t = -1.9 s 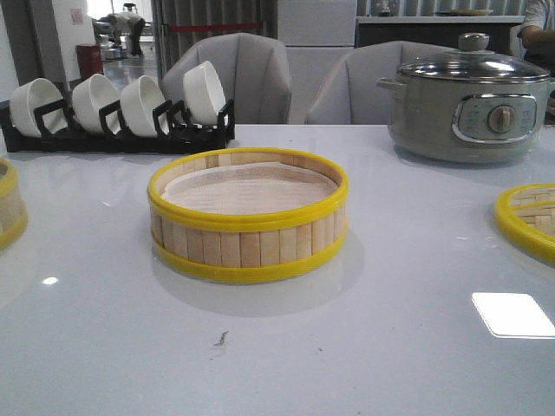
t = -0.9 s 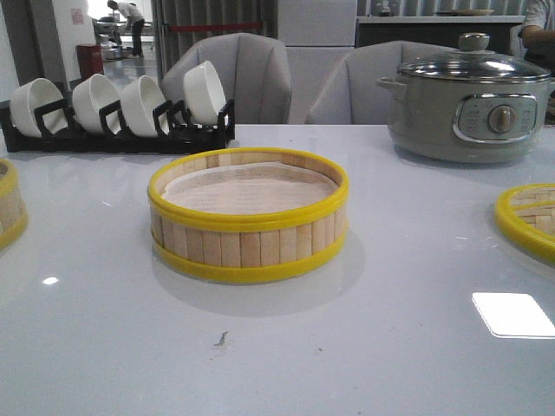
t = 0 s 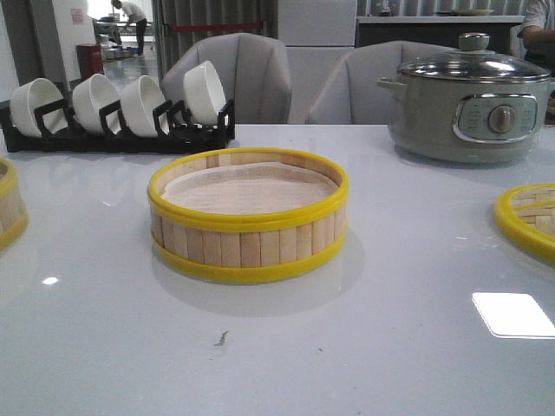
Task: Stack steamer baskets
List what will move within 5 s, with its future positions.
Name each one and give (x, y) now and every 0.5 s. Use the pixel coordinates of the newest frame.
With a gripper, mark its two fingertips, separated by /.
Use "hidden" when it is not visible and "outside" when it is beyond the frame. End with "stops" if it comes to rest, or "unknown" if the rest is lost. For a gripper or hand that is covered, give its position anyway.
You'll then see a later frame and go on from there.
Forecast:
left gripper: outside outside (0, 149)/(1, 154) (0, 156)/(4, 162) (0, 158)/(3, 164) outside outside outside outside (0, 208)/(4, 216) (0, 192)/(2, 198)

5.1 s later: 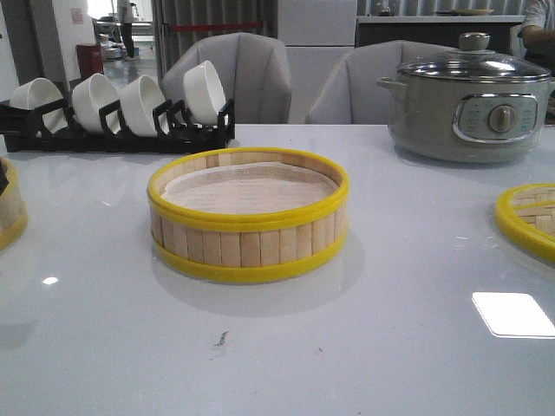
bamboo steamer basket with yellow rims: (10, 204) (10, 204) (10, 204) (10, 204) (19, 195) (105, 174) (191, 152) (210, 155) (228, 159) (240, 161) (243, 162)
left gripper: (0, 187)/(2, 193) (0, 195)/(3, 201) (0, 209)/(9, 218) (0, 202)/(8, 209) (30, 165)/(45, 172) (144, 142)/(162, 149) (258, 118)/(280, 127) (281, 128)/(302, 137) (302, 139)/(323, 148) (318, 146)/(339, 155) (318, 147)/(344, 156)

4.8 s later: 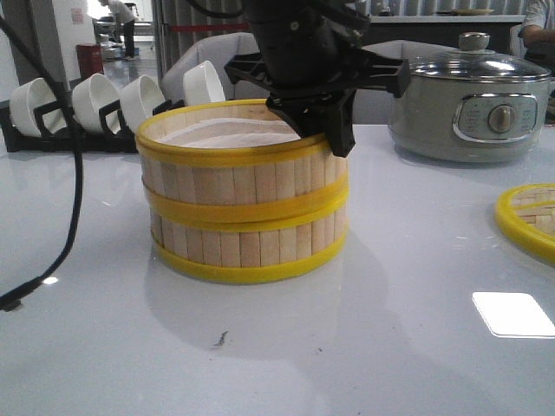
left gripper: (321, 147)/(343, 156) (314, 146)/(344, 156) (302, 138)/(343, 148) (299, 71)/(332, 78) outside outside outside outside outside outside outside

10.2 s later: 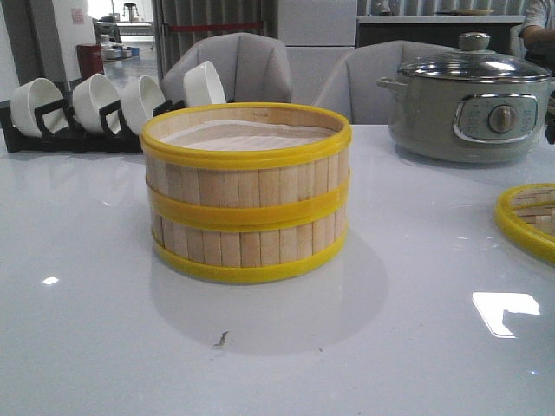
woven steamer lid with yellow rim: (531, 220) (524, 208) (503, 163) (425, 91) (287, 96) (253, 114) (245, 122) stops
right gripper: outside outside (531, 130)/(538, 129) (414, 53)/(439, 50) (277, 57)/(304, 54) (242, 79)/(268, 76) (234, 89)/(260, 86) (229, 79)/(262, 76) (221, 60)/(266, 57) outside outside

